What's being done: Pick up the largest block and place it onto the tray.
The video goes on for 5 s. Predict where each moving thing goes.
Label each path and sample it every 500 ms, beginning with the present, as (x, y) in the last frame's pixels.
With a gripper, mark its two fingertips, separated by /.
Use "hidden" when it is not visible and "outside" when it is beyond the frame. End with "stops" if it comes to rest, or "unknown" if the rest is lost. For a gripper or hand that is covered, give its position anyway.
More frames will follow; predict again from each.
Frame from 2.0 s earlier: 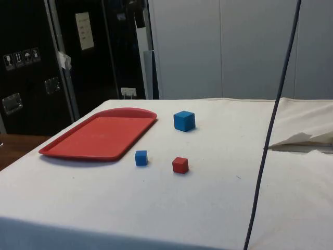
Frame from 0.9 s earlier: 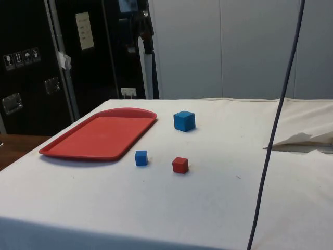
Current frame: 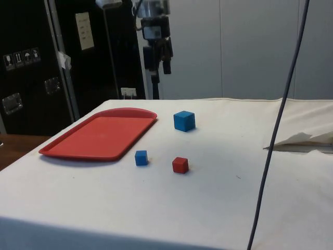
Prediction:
large blue cube: (184, 121) (184, 121) (184, 121) (184, 121) (184, 121) (184, 121) (184, 121) (183, 119) (182, 118) (175, 104) (163, 91)
black robot gripper: (156, 83)/(168, 73) (161, 93)/(173, 82) (166, 100)/(179, 89) (173, 106)/(186, 94) (175, 112)/(188, 100) (176, 118)/(191, 106) (177, 124)/(191, 111) (178, 124)/(190, 112) (178, 123)/(187, 112) (171, 109)/(181, 98) (159, 95)/(169, 85)

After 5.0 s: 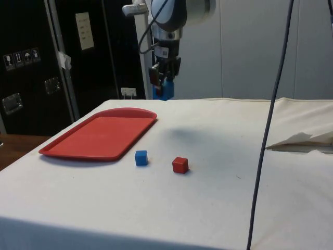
large blue cube: (163, 91) (149, 87) (137, 86) (126, 88) (117, 101) (112, 114) (110, 123) (110, 125) stops
black robot gripper: (159, 95)/(169, 85) (145, 92)/(155, 82) (132, 90)/(142, 81) (122, 93)/(132, 83) (114, 106)/(122, 96) (108, 119)/(117, 108) (105, 127)/(116, 116) (103, 129)/(116, 116) (101, 125)/(116, 113) (99, 108)/(115, 97) (104, 94)/(120, 83)

